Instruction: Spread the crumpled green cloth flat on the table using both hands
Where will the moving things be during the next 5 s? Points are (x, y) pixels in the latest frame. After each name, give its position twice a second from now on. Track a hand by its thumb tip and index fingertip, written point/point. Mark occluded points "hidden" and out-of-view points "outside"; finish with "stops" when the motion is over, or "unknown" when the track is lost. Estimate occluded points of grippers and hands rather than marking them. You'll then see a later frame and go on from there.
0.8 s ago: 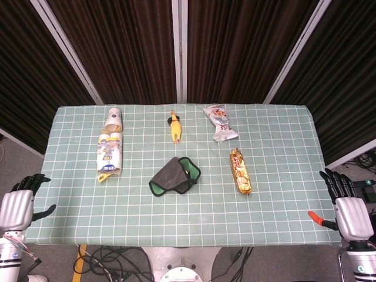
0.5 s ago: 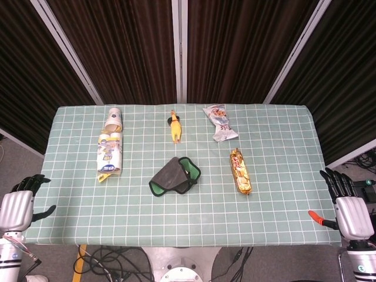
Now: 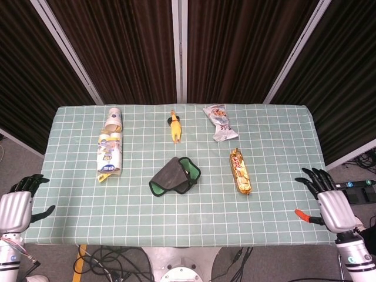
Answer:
green and grey cloth: (175, 177) (175, 177) (175, 177) (174, 177) (172, 175) (169, 172) (166, 159) (168, 146) (163, 148) (159, 150) (158, 150)
left robot hand: (55, 206)/(49, 180) (53, 206)/(46, 181) (51, 206)/(44, 180) (48, 205)/(42, 180) (52, 204)/(45, 178) (63, 196)/(58, 170) (83, 182)/(79, 155) (99, 174)/(97, 147) (116, 167)/(115, 142) (130, 168)/(129, 148) (135, 168)/(133, 155)
right robot hand: (295, 210)/(295, 179) (242, 196)/(236, 181) (217, 188)/(209, 175) (197, 182)/(188, 173) (195, 176)/(189, 169) (187, 164)/(184, 158) (177, 140)/(175, 135) (169, 126)/(168, 121) (159, 127)/(157, 123) (153, 129)/(151, 125) (151, 129)/(149, 125)

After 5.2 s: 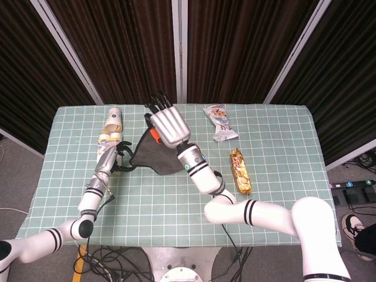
green and grey cloth: (158, 150) (160, 149) (160, 150) (159, 139) (153, 133) (159, 153) (164, 167) (164, 173) (164, 177) stops
left robot hand: (135, 167)/(133, 157) (132, 163)/(131, 158) (122, 156)/(121, 151) (117, 140)/(115, 135) (114, 135)/(112, 130) (119, 165)/(118, 161) (126, 190)/(125, 186) (128, 199)/(127, 194) (131, 207)/(130, 195) (131, 208)/(136, 189) (111, 195)/(114, 173)
right robot hand: (151, 129)/(149, 125) (154, 130)/(153, 126) (176, 132)/(174, 126) (186, 126)/(186, 121) (188, 129)/(187, 124) (194, 159)/(193, 155) (200, 183)/(199, 179) (198, 197)/(195, 193) (196, 201)/(193, 197) (198, 214)/(189, 191) (226, 195)/(217, 168)

